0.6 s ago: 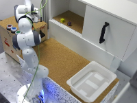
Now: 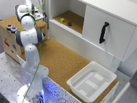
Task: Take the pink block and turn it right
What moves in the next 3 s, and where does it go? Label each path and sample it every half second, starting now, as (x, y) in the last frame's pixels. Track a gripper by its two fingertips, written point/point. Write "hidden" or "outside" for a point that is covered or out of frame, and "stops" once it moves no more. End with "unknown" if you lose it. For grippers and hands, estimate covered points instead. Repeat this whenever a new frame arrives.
gripper: (36, 22)/(29, 24) (35, 22)/(29, 25) (34, 22)/(30, 24) (34, 22)/(32, 23) (33, 21)/(31, 21) (36, 23)/(33, 22) (37, 23)/(35, 22)

